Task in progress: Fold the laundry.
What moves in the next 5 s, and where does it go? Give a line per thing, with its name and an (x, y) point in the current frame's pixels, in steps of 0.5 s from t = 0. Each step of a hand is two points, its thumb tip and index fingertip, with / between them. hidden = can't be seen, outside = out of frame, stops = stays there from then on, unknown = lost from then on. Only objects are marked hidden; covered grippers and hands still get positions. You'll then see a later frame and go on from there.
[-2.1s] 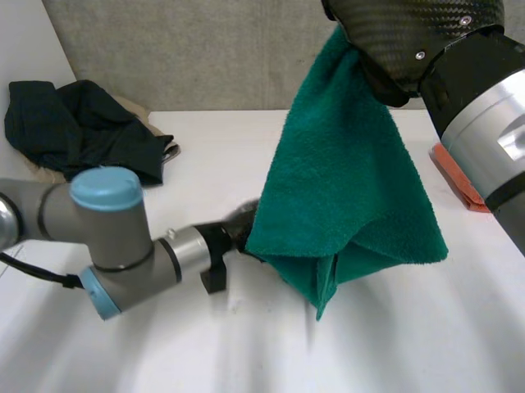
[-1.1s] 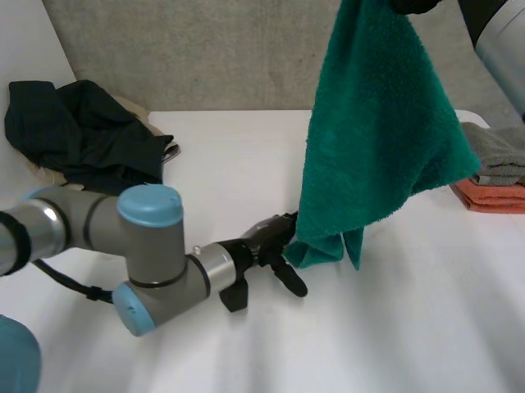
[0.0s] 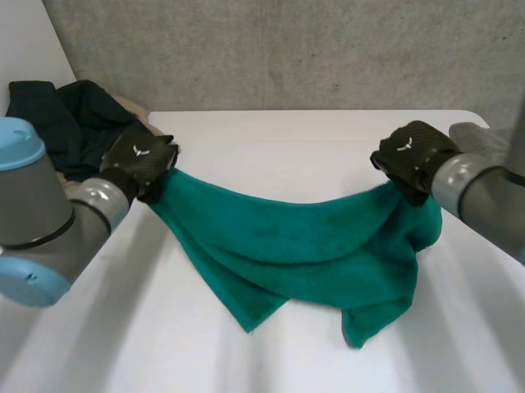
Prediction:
green towel: (308, 250) (281, 37) (278, 183) (283, 191) (297, 223) (303, 247) (299, 237) (297, 238) (294, 237) (318, 240) (320, 244)
left robot hand: (164, 187)/(177, 156) (121, 29)/(123, 4) (174, 208)/(185, 179) (158, 211)/(170, 183) (135, 242)/(149, 215) (142, 239)/(153, 217) (150, 206)/(156, 185) (143, 194)/(152, 167) (134, 210)/(147, 158) (127, 224)/(142, 157) (141, 223)/(158, 152)
right robot hand: (398, 187)/(375, 161) (435, 16)/(431, 0) (391, 215)/(379, 182) (421, 240)/(407, 199) (474, 268)/(443, 235) (453, 235)/(431, 211) (430, 192)/(415, 155) (443, 216)/(421, 154) (446, 263)/(423, 206) (486, 258)/(467, 216) (472, 259)/(450, 217)

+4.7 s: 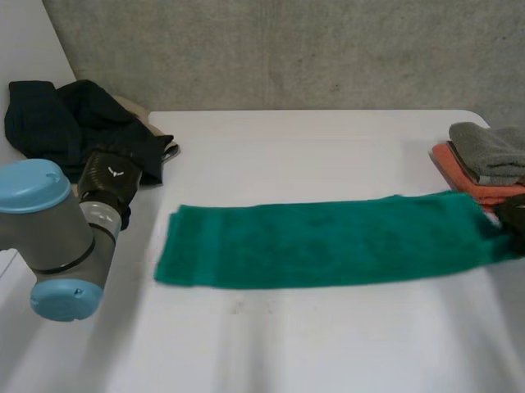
green towel: (335, 242) (311, 245) (287, 248) (272, 251) (264, 253) (255, 255) (248, 253) (242, 251) (240, 250) (239, 242) (238, 234)
left robot hand: (126, 227)/(141, 157) (151, 220)/(169, 148) (177, 213)/(197, 139) (196, 222)/(213, 147) (210, 241)/(222, 167) (223, 260)/(231, 188) (232, 248)/(255, 174) (241, 235)/(279, 161) (244, 230)/(285, 155) (240, 228)/(281, 153) (237, 226)/(278, 152)
right robot hand: (513, 248)/(495, 214) (445, 266)/(420, 219) (378, 284)/(344, 223) (335, 286)/(301, 219) (308, 277)/(278, 210) (281, 269)/(255, 201) (271, 276)/(246, 217) (262, 284)/(237, 233) (258, 287)/(231, 237) (256, 272)/(233, 228) (253, 258)/(235, 219)

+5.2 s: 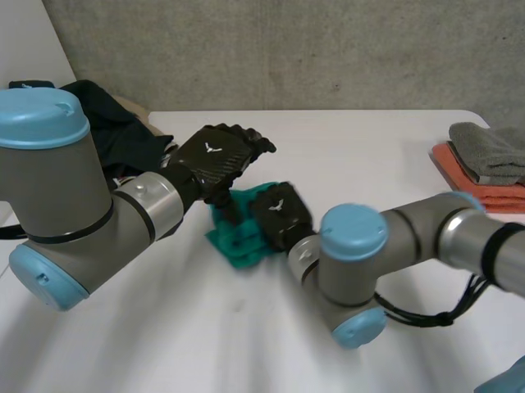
green towel: (253, 224) (432, 56) (495, 134) stops
dark navy shorts: (86, 137) (86, 137) (86, 137) (86, 137) (86, 137) (88, 136) (120, 150) (246, 236) (271, 254) (272, 246) (156, 127)
left robot hand: (236, 223)/(274, 149) (234, 214)/(273, 135) (233, 233)/(272, 157) (220, 192)/(254, 108) (207, 152)/(235, 60) (60, 129)/(64, 84) (115, 138)/(127, 102) (298, 235)/(329, 153) (254, 270)/(272, 214) (230, 274)/(244, 242) (201, 25)/(205, 2)
right robot hand: (269, 242)/(250, 206) (458, 61)/(447, 20) (523, 151)/(520, 125) outside outside (372, 235)/(343, 163) (385, 269)/(356, 199) (412, 255)/(390, 185) (405, 263)/(377, 188) (406, 267)/(379, 192) (409, 264)/(382, 190)

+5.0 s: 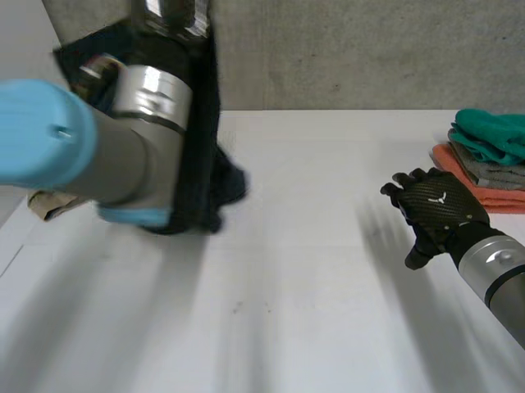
dark navy shorts: (156, 127) (279, 236) (265, 206) (250, 176) (238, 136) (248, 221) (249, 237) (245, 228) (265, 248) (276, 260) (278, 261)
left robot hand: (201, 25)/(205, 2) (338, 252)/(389, 178) (257, 183)/(289, 126) (176, 115)/(189, 74) outside (180, 170)/(194, 96) (213, 298)/(226, 237) (199, 285)/(210, 241) (180, 263)/(195, 223) (178, 264)/(195, 224) (186, 273)/(203, 234)
right robot hand: (409, 264)/(382, 190) (446, 236)/(429, 161) (402, 198)/(382, 137) (357, 160)/(336, 113) outside (346, 202)/(320, 131) (344, 278)/(321, 218) (336, 262)/(319, 222) (385, 255)/(362, 219) (405, 264)/(378, 228) (396, 279)/(369, 242)

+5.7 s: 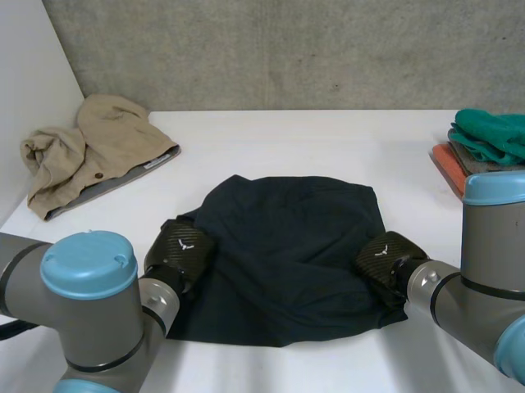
dark navy shorts: (281, 264) (281, 235) (295, 243) (287, 29) (281, 100) (274, 172) (271, 216) (272, 217) (273, 229) (276, 191) (274, 131)
left robot hand: (197, 287)/(213, 247) (171, 213)/(189, 168) (166, 196)/(183, 160) outside outside outside (170, 294)/(191, 237) (173, 301)/(200, 232) (168, 302)/(189, 257) (165, 203)/(179, 163) (170, 107)/(179, 72)
right robot hand: (384, 299)/(357, 262) (398, 242)/(371, 203) (398, 180)/(371, 150) outside outside outside (364, 279)/(343, 234) (367, 277)/(343, 235) (376, 278)/(347, 240) (391, 199)/(362, 161) (370, 111)/(350, 75)

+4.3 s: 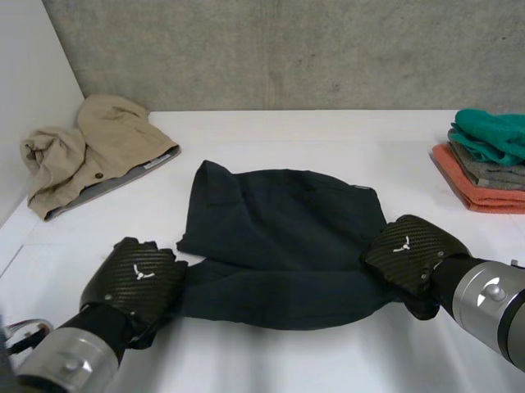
dark navy shorts: (279, 250) (271, 102) (279, 174) (279, 180) (280, 187) (281, 194) (279, 215) (285, 241) (289, 256) (290, 258) (288, 246)
left robot hand: (168, 311)/(186, 267) (160, 41)/(168, 8) (185, 206)/(196, 168) (185, 213)/(196, 175) (185, 219)/(197, 181) (185, 225)/(197, 188) (173, 269)/(190, 232) (178, 289)/(195, 251) (186, 284)/(201, 247) (186, 270)/(199, 237) (179, 250)/(192, 219)
right robot hand: (398, 296)/(363, 259) (381, 53)/(361, 15) (353, 196)/(333, 165) (347, 218)/(329, 183) (342, 239)/(325, 200) (336, 260)/(321, 217) (366, 278)/(341, 237) (387, 300)/(356, 257) (390, 335)/(353, 286) (385, 358)/(346, 304) (389, 305)/(354, 259)

